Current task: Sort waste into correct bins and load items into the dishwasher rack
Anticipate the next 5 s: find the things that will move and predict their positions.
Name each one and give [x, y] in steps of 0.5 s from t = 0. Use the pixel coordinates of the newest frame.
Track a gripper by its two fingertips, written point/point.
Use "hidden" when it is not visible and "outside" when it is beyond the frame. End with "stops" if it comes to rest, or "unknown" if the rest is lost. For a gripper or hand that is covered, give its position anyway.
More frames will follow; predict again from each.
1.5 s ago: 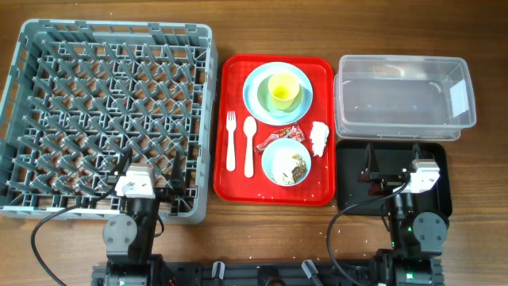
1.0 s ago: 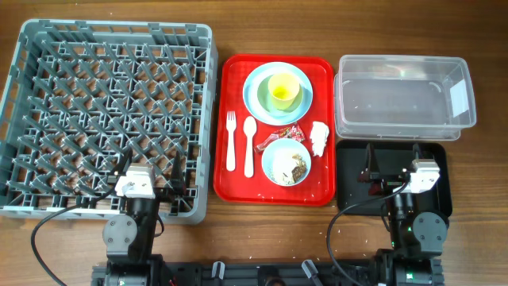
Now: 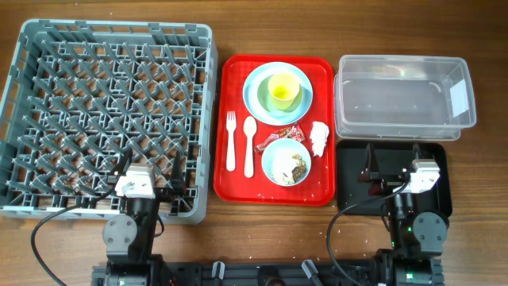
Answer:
white plastic spoon: [249, 146] [249, 146] [249, 146] [249, 146] [249, 146] [249, 146] [249, 146] hidden [196, 129] [197, 130] hidden
robot's left gripper: [132, 150]/[175, 152] [132, 140]/[180, 152] [182, 98]/[211, 95] [231, 133]/[236, 133] [245, 138]/[252, 138] [246, 139]/[251, 139] [247, 141]/[252, 141] [219, 100]/[219, 100] [190, 109]/[190, 109] [194, 117]/[199, 117] [203, 112]/[209, 111]

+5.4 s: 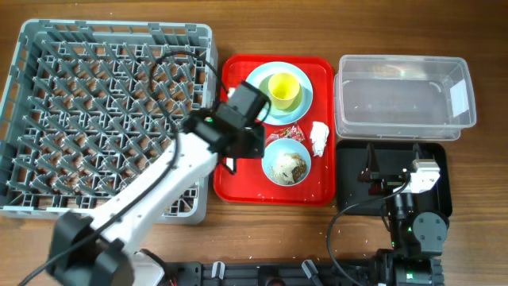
white plastic fork: [231, 141] [231, 141] [231, 141] [232, 141] [235, 141] [239, 141] [240, 142] [241, 142] [220, 139] [199, 136] [190, 138]
robot's left gripper: [248, 143]/[253, 144] [228, 145]/[238, 144] [228, 140]/[232, 140] [226, 140]/[226, 140] [230, 145]/[230, 145] [232, 131]/[242, 131] [239, 138]/[246, 139] [243, 140]/[244, 140] [234, 127]/[234, 127] [180, 116]/[180, 116] [180, 124]/[185, 124]

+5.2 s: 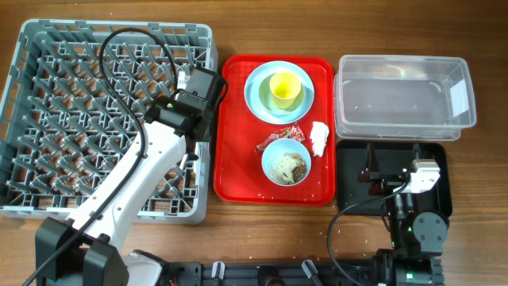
robot's left gripper: [177, 123]/[188, 124] [179, 123]/[185, 122] [185, 113]/[194, 114] [186, 121]/[195, 123] [191, 121]/[195, 122] [190, 101]/[190, 101] [185, 104]/[188, 104] [208, 109]/[218, 108] [200, 113]/[212, 112] [203, 125]/[211, 124] [203, 134]/[205, 134]

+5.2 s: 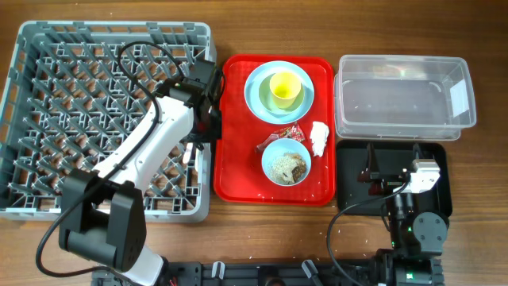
yellow cup: [285, 88] [285, 88] [285, 88] [285, 88] hidden hidden hidden [194, 65] [202, 82] [188, 89] [187, 93]
robot's left gripper: [203, 136]/[204, 136] [198, 139]/[206, 139] [240, 80]/[250, 79] [302, 75]/[308, 75] [301, 84]/[307, 85] [294, 90]/[295, 90] [270, 43]/[270, 43] [184, 53]/[184, 53] [190, 71]/[190, 71] [169, 85]/[169, 77] [132, 78]/[141, 67]

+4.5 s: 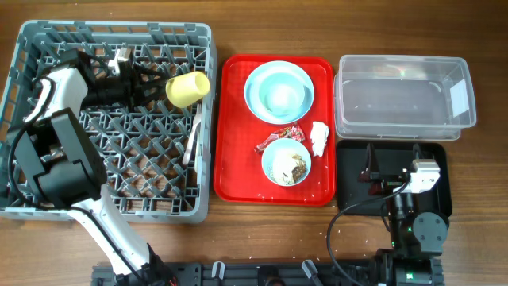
light green bowl: [281, 94] [281, 94] [281, 94] [281, 94] [281, 94] hidden hidden hidden hidden [191, 133] [176, 155]
robot's left gripper: [169, 85]/[169, 77] [132, 78]/[141, 67] [173, 83]/[174, 83] [178, 85]/[179, 85] [227, 71]/[247, 71] [299, 88]/[313, 89] [301, 99]/[309, 100] [298, 103]/[300, 104] [279, 60]/[279, 60] [200, 128]/[200, 128] [153, 143]/[152, 138]

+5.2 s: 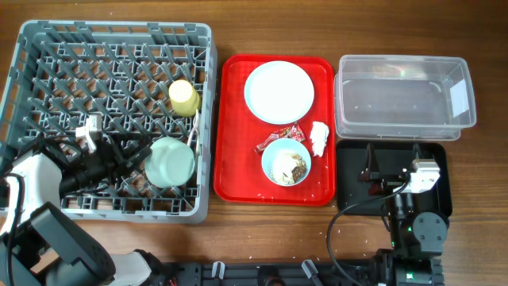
light blue plate: [279, 92] [279, 92] [279, 92] [279, 92] [279, 92] [279, 92] [279, 92] [279, 92] [279, 92] [290, 103] [257, 45]
red candy wrapper: [281, 137] [281, 137] [281, 137] [281, 137] [281, 137] [281, 137] [281, 137] [281, 137] [281, 137] [278, 133] [271, 132]
crumpled white napkin: [319, 138] [319, 138] [319, 138] [319, 138] [319, 138] [319, 138] [319, 138] [319, 138] [319, 138] [323, 155] [323, 155]
robot's left gripper: [149, 148]/[150, 138] [141, 139]/[141, 139] [175, 163]/[175, 163] [157, 163]/[160, 161] [149, 151]/[159, 147] [216, 127]/[250, 121] [250, 128]/[285, 128] [246, 97]/[270, 94] [242, 100]/[256, 98] [257, 102]/[257, 102] [209, 42]/[209, 42]

